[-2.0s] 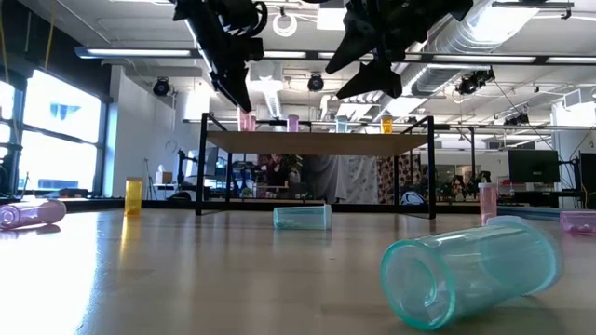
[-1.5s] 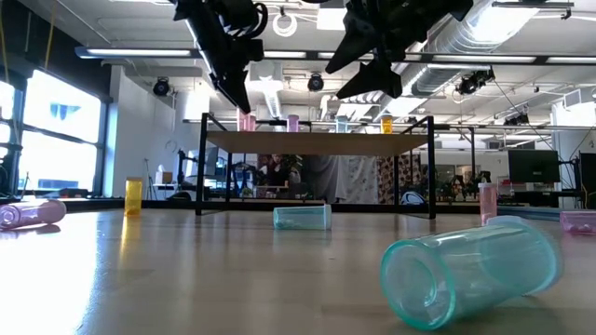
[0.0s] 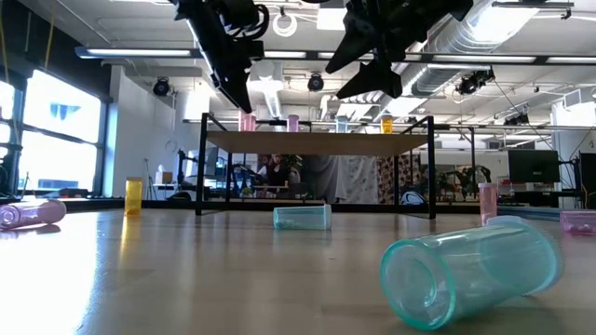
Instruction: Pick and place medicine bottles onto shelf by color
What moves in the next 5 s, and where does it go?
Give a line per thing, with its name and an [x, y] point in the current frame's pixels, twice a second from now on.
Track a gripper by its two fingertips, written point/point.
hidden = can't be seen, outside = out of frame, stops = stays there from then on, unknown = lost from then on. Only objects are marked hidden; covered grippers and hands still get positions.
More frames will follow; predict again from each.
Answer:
purple medicine bottle: [32, 214] [32, 214] [32, 214] [32, 214] [32, 214] [32, 214] [32, 214] [32, 214] [38, 214] [54, 207] [146, 143]
robot's left gripper: [243, 110]/[246, 111] [236, 86]/[240, 86] [211, 61]/[215, 52] [176, 60]/[187, 48] [110, 113]/[137, 103] [33, 159]/[74, 155] [6, 198]/[55, 200] outside/[42, 238] [16, 234]/[44, 239] [26, 225]/[46, 228] [138, 165]/[150, 159]
robot's right gripper: [329, 73]/[339, 97] [334, 74]/[346, 98] [345, 74]/[358, 99] [349, 79]/[359, 103] [347, 51]/[350, 73] [354, 52]/[354, 72] [358, 55]/[358, 75] [362, 58]/[360, 77] [362, 59]/[361, 78] [362, 58]/[361, 78] [357, 51]/[357, 72]

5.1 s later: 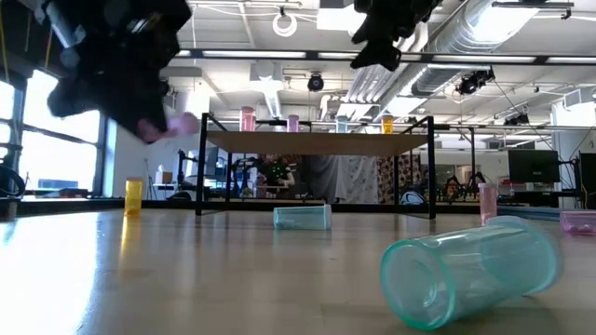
purple medicine bottle: [168, 128] [236, 66] [281, 24] [289, 10] [294, 2] [294, 1] [296, 6] [299, 15] [302, 25] [295, 68] [292, 96]
robot's left gripper: [164, 145]/[176, 137] [250, 78]/[258, 69] [291, 33]/[296, 24] [299, 15]/[303, 5] [299, 13]/[303, 4] [299, 14]/[303, 5] [299, 14]/[303, 5] [294, 35]/[302, 19] [267, 43]/[275, 29] [247, 14]/outside [238, 16]/[245, 0]
robot's right gripper: [353, 42]/[352, 65] outside/[325, 24] outside/[312, 3] outside outside outside outside outside/[293, 8] [295, 14]/[300, 23] [289, 62]/[297, 67] [287, 98]/[296, 101]

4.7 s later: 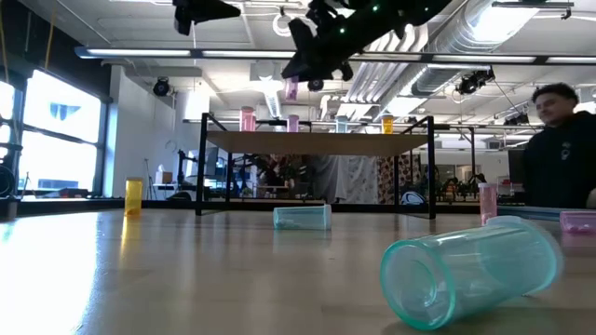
purple medicine bottle: [292, 85] [292, 104] [292, 116] stops
robot's left gripper: [240, 11]/outside [237, 19]/[245, 3] [237, 18]/[245, 3] [238, 19]/[245, 4] [238, 19]/[245, 4] [238, 19]/[245, 4] [238, 19]/[245, 4] [238, 19]/[245, 4] [237, 22]/[244, 8] [240, 32]/[244, 15] [259, 74]/[262, 58]
robot's right gripper: [284, 77]/[292, 81] [284, 107]/[294, 109] [284, 112]/[294, 114] [284, 115]/[292, 118] [283, 116]/[291, 119] [283, 115]/[291, 119] [280, 114]/[292, 119] [288, 116]/[301, 122] [288, 112]/[301, 120] [308, 75]/[320, 89] [338, 49]/[349, 66]

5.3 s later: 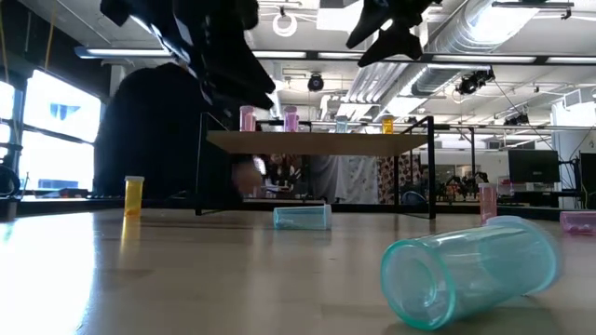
teal medicine bottle: [303, 218] [303, 218] [303, 218] [305, 218] [320, 189] [343, 132] [367, 75] [382, 41] [379, 51] [377, 56] [377, 59]
robot's left gripper: [277, 110]/[281, 98] [301, 182]/[308, 179] [298, 225]/[305, 229] [301, 229]/[303, 231] [324, 201]/[327, 199] [369, 113]/[373, 103] [376, 75]/[381, 63] [381, 60]/[386, 50] [378, 69]/[383, 60] stops
robot's right gripper: [350, 49]/[360, 66] [352, 48]/[362, 65] [353, 49]/[363, 66] [357, 51]/[367, 69] [359, 32]/[368, 59] [375, 26]/[386, 58] [376, 30]/[390, 61] [381, 27]/[396, 58] [381, 42]/[390, 60] [379, 46]/[388, 63] [380, 47]/[388, 61]

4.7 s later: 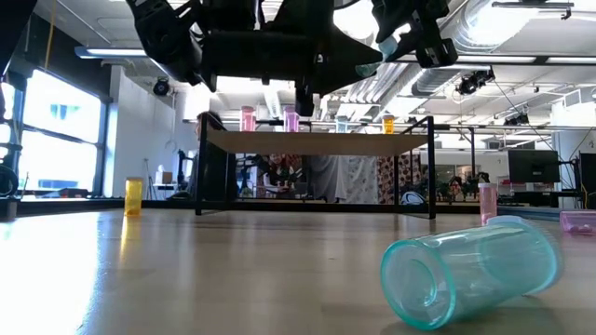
teal medicine bottle: [377, 57] [376, 61] [376, 67] [370, 62] [362, 68] [358, 87] [352, 106] [345, 117] stops
robot's left gripper: [378, 70]/[383, 60] [378, 76]/[385, 64] [364, 105]/[374, 85] [334, 104]/[341, 88] [313, 93]/[321, 78] [294, 120]/[304, 105] [286, 129]/[295, 116] stops
robot's right gripper: [380, 47]/[388, 61] [380, 49]/[388, 62] [380, 59]/[389, 71] [367, 48]/[375, 58] [368, 48]/[373, 54] [366, 74]/[369, 78] [354, 106]/[355, 108] [349, 110]/[350, 112] [350, 114]/[351, 116] stops

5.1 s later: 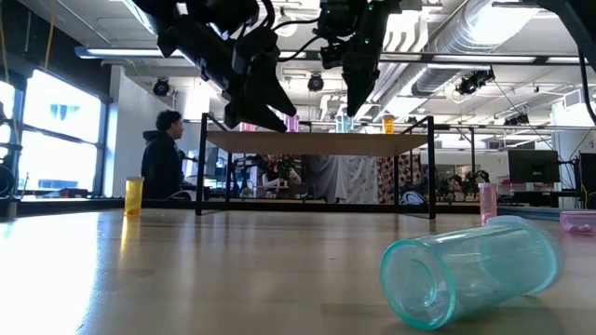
robot's left gripper: [286, 129]/[295, 116] [286, 129]/[295, 116] [286, 129]/[295, 116] [284, 104]/[291, 91] [285, 95]/[289, 81] [281, 94]/[286, 77] stops
robot's right gripper: [350, 116]/[352, 117] [350, 116]/[352, 117] [357, 88]/[360, 92] [387, 55]/[394, 64] [469, 48]/[480, 61] outside outside outside outside outside outside

